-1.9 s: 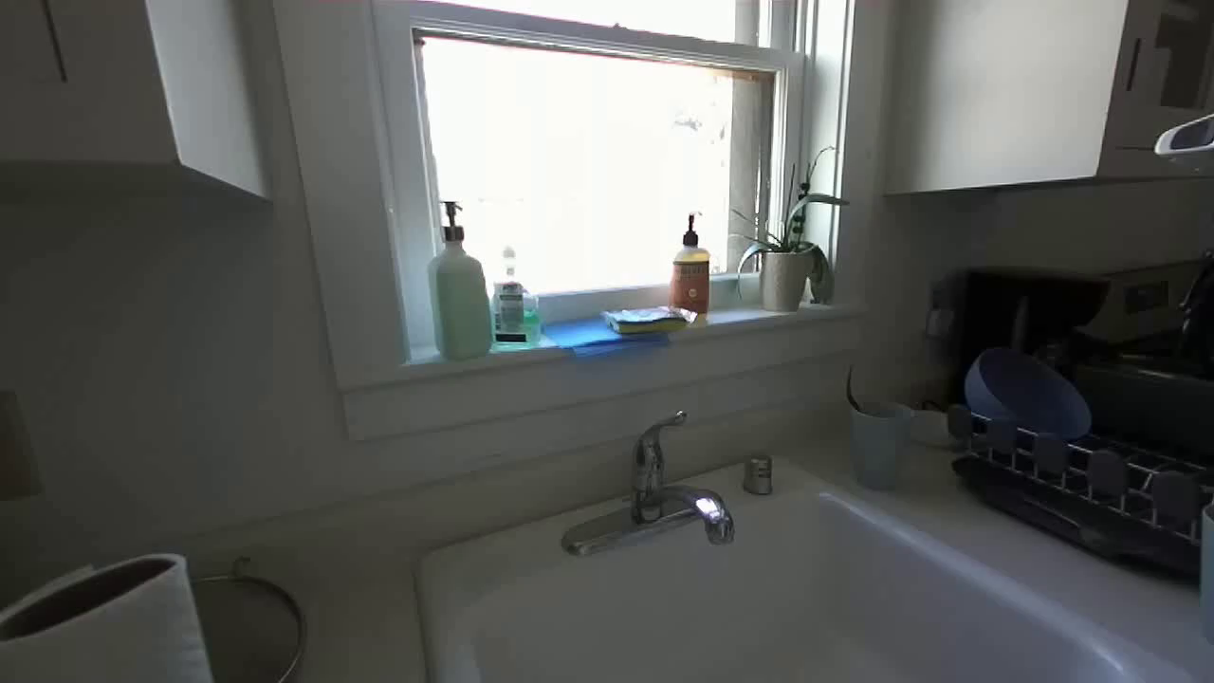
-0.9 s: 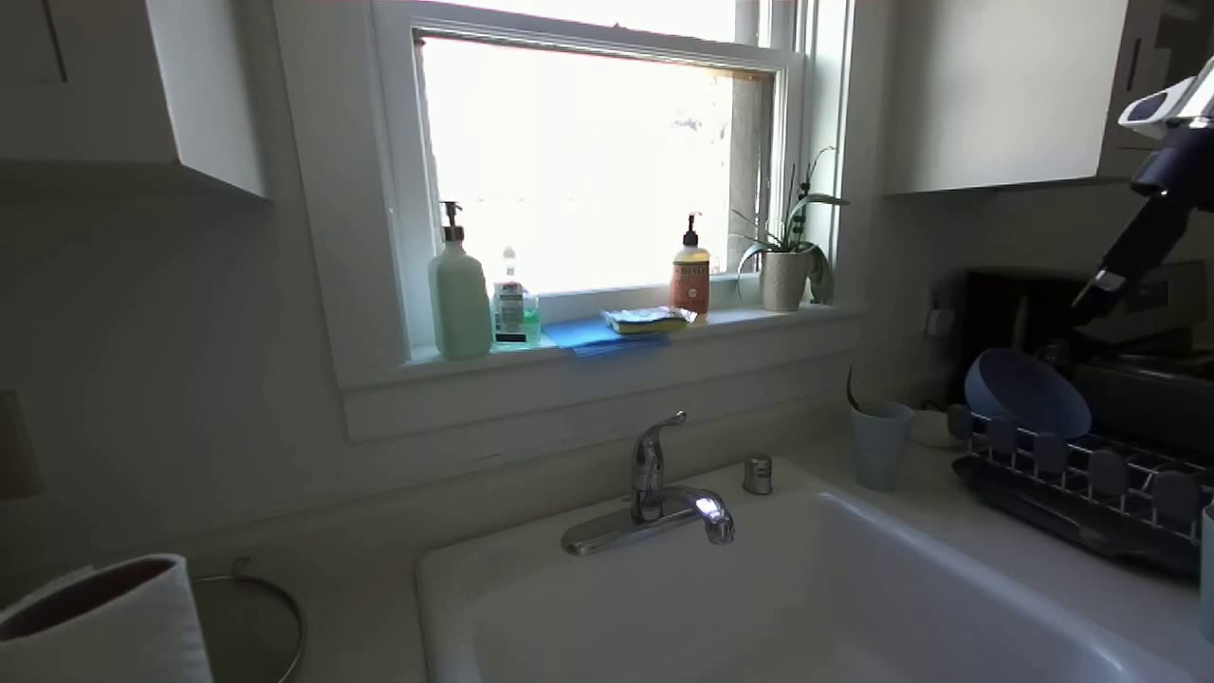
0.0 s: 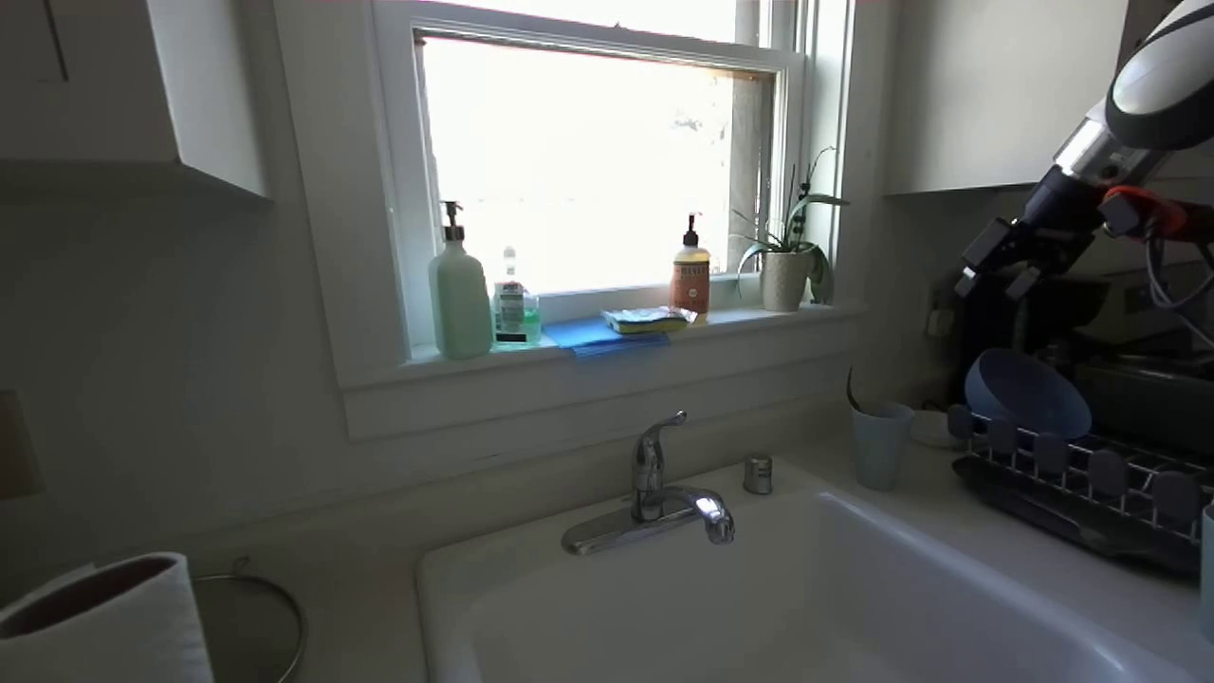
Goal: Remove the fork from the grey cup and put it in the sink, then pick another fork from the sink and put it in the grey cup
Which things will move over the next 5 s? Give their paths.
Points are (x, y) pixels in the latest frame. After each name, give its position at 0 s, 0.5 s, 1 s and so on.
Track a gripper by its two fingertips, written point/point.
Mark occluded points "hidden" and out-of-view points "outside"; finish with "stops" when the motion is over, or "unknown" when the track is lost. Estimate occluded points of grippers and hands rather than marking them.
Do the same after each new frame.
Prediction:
metal fork: (869, 421) (869, 421) (869, 421) (869, 421) (869, 421) (869, 421) (869, 421) (869, 421) (865, 421) (861, 405) (856, 376)
gripper: (1010, 298)/(962, 296) (1024, 322)/(970, 319) (982, 334)/(918, 328) (918, 357)/(858, 347) (888, 378)/(837, 368) (862, 381)/(842, 377) (860, 381)/(844, 377) (860, 383)/(838, 379) (850, 380)/(848, 379) (847, 368)/(846, 368) (850, 304)/(848, 304)

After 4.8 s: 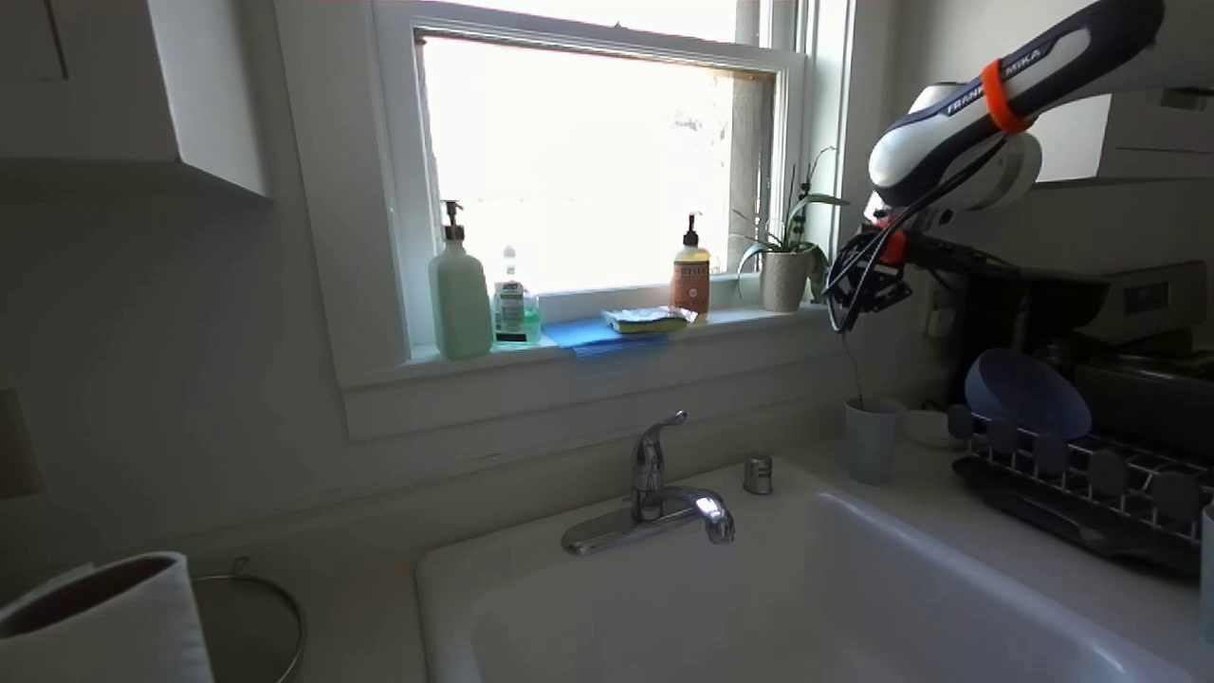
metal fork: (857, 383) (853, 365) (855, 363) (887, 463) (883, 512) (882, 555) (878, 634) (859, 680) (826, 681) hidden hidden
gripper: (846, 332)/(844, 331) (854, 273)/(853, 272) (858, 286)/(857, 285) (870, 389)/(868, 388) (856, 448)/(855, 447) (854, 454)/(852, 454) (843, 555)/(841, 554) (829, 626)/(827, 626) (795, 656)/(794, 656) (780, 666)/(772, 664) outside

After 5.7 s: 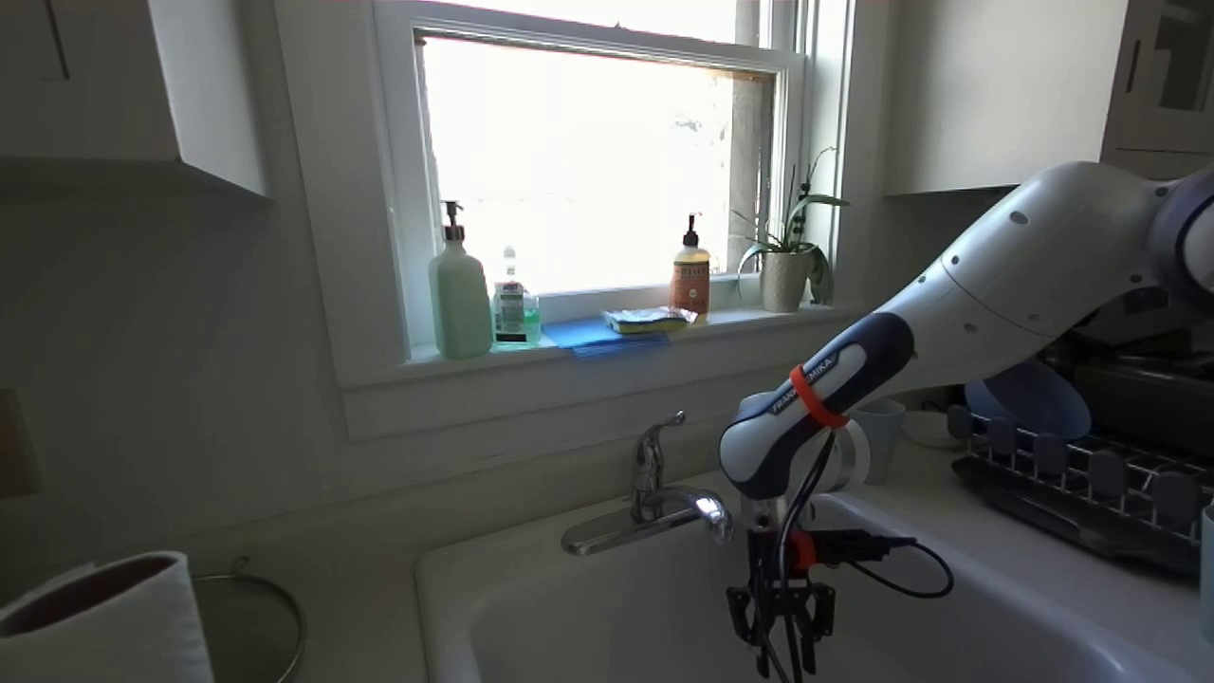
metal fork: hidden hidden hidden hidden hidden hidden hidden (850, 681) (835, 662) (820, 602) (810, 577)
chrome faucet spout: (694, 508) (694, 508) (694, 508) (694, 508) (694, 508) (694, 508) (694, 508) (694, 508) (700, 506) (718, 498) (731, 491)
gripper: (809, 673)/(767, 677) (841, 668)/outside (848, 679)/outside outside outside outside outside (796, 666)/(795, 666) (782, 600)/(781, 600) (763, 518)/(762, 518) (764, 503)/(763, 503)

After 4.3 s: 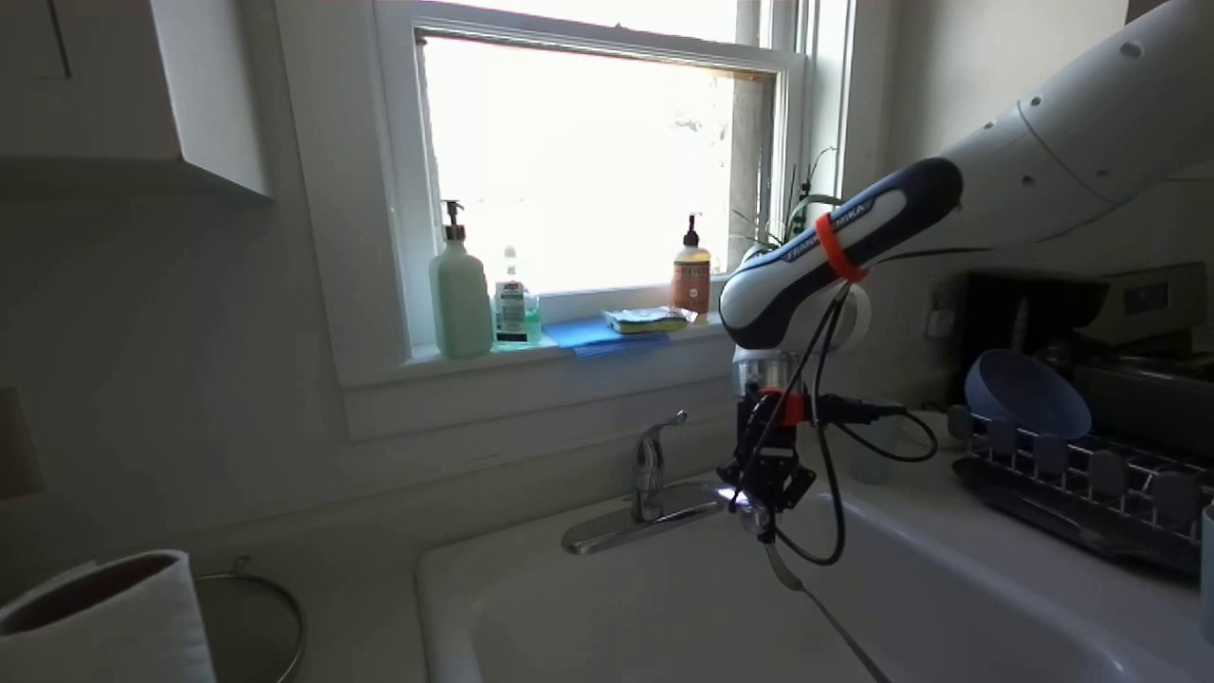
metal fork: (823, 611) (813, 586) (808, 573) (823, 589) (843, 576) (846, 498) (827, 401) (824, 378) (837, 355) (848, 352) (856, 372)
chrome faucet spout: (713, 501) (726, 493) (736, 488) stops
gripper: (769, 546)/(768, 546) (763, 499)/(763, 499) (762, 502)/(761, 502) (769, 531)/(768, 531) (791, 522)/(790, 522) (796, 446)/(796, 446) (787, 335)/(786, 335) (790, 322)/(789, 322) (806, 283)/(805, 283) (817, 301)/(817, 301) (828, 320)/(828, 320)

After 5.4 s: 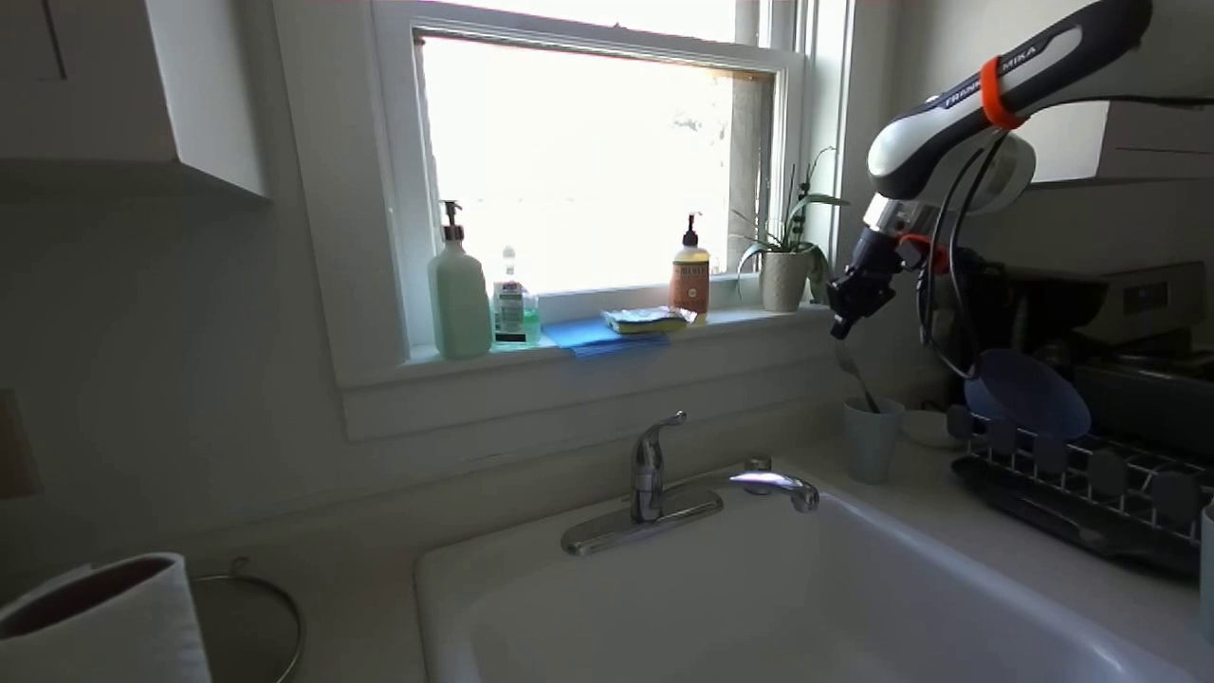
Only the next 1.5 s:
metal fork: (863, 387) (862, 406) (876, 429) (880, 433)

